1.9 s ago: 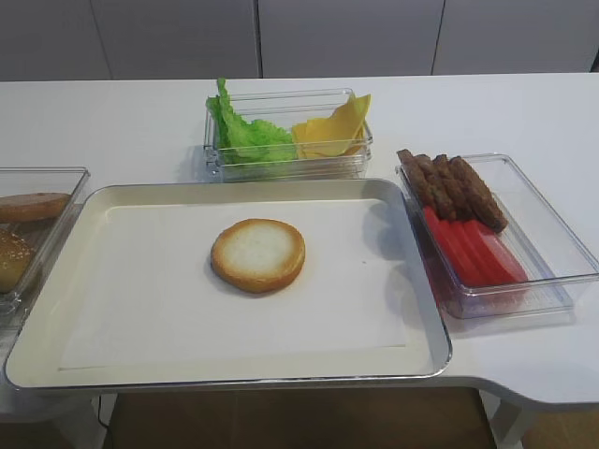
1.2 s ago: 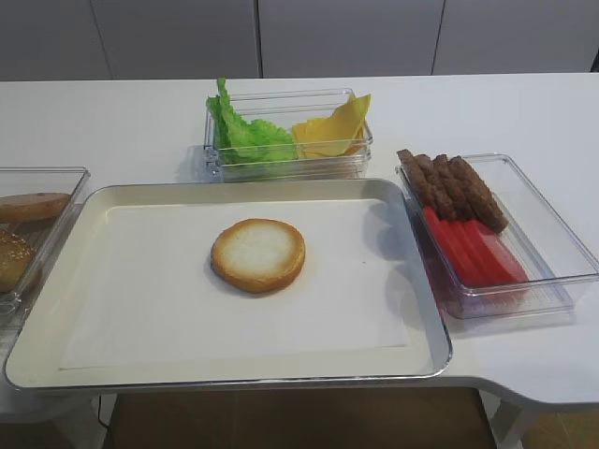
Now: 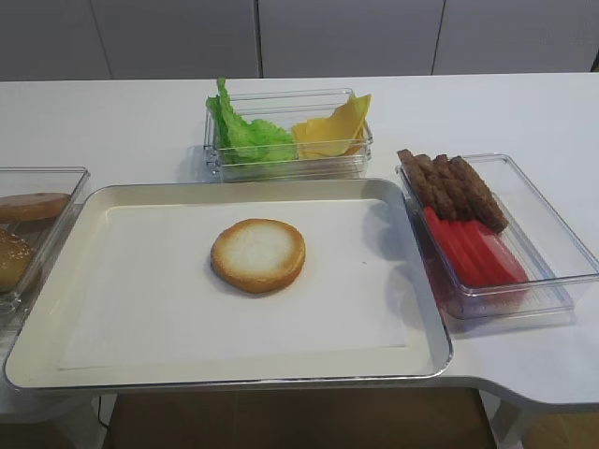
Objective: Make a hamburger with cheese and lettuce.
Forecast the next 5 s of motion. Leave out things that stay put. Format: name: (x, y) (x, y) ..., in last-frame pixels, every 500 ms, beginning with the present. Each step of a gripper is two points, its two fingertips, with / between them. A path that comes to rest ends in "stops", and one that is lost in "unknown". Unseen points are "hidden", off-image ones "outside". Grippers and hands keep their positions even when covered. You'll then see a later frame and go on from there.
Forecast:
robot's right gripper: outside outside outside (587, 14)/outside (401, 44)/(464, 45) (367, 44)/(424, 42) (339, 50)/(377, 57) (257, 67)/(291, 73) (211, 53)/(246, 60) (210, 75)/(243, 80) (210, 86)/(242, 89)

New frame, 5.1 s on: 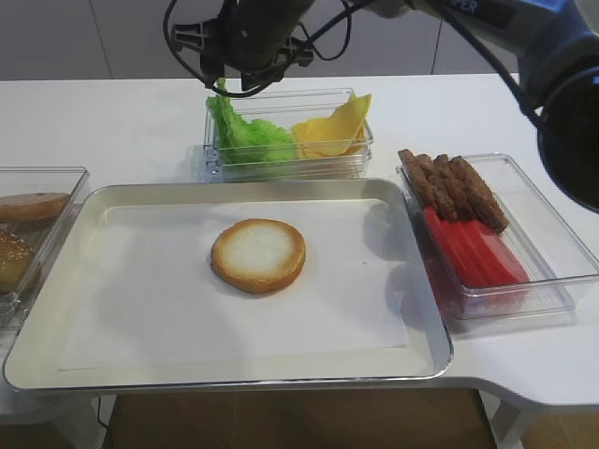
green lettuce leaf: (236, 127) (236, 127) (236, 127) (236, 126) (239, 119) (260, 98) (283, 73) (276, 52) (273, 78) (320, 172) (314, 181)
robot's right gripper: (211, 84)/(243, 87) (216, 92)/(247, 94) (217, 91)/(248, 92) (225, 91)/(241, 92) (234, 87)/(239, 87) (253, 65)/(257, 65) (277, 27)/(282, 26) outside (264, 26)/(270, 25) (301, 127)/(306, 125) (295, 138)/(299, 137)

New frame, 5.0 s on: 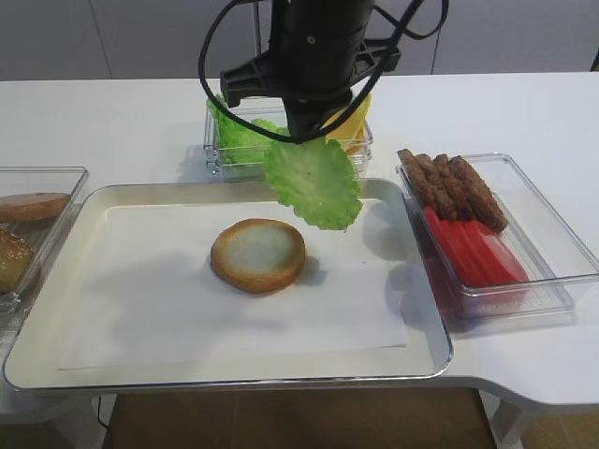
green lettuce leaf: (314, 181) (302, 183) (295, 187) (289, 190) (286, 196) (281, 199) (276, 200) (274, 200) (272, 201) (271, 203) (268, 212)
robot's right gripper: (295, 138)/(299, 137) (285, 142)/(290, 141) (278, 151)/(283, 151) (268, 156)/(273, 156) (266, 165)/(271, 165) (257, 171)/(261, 170) (252, 173)/(257, 172) (249, 174)/(254, 173) stops

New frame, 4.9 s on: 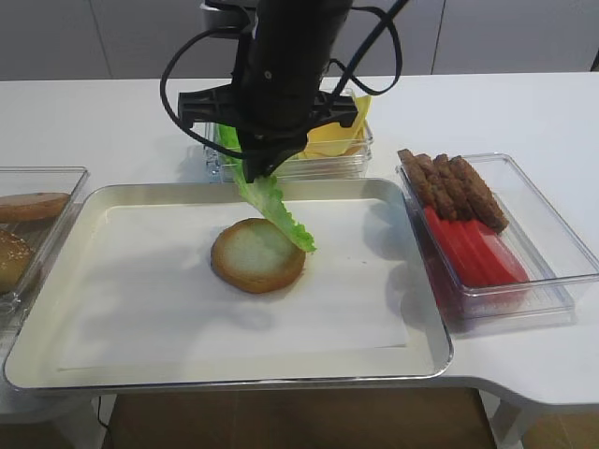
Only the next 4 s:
green lettuce leaf: (271, 205) (252, 250) stops
robot's right gripper: (247, 176)/(255, 176) (244, 181)/(256, 180) (244, 199)/(279, 195) (226, 167)/(287, 159) (275, 117)/(341, 106) (451, 94)/(527, 74) outside outside outside

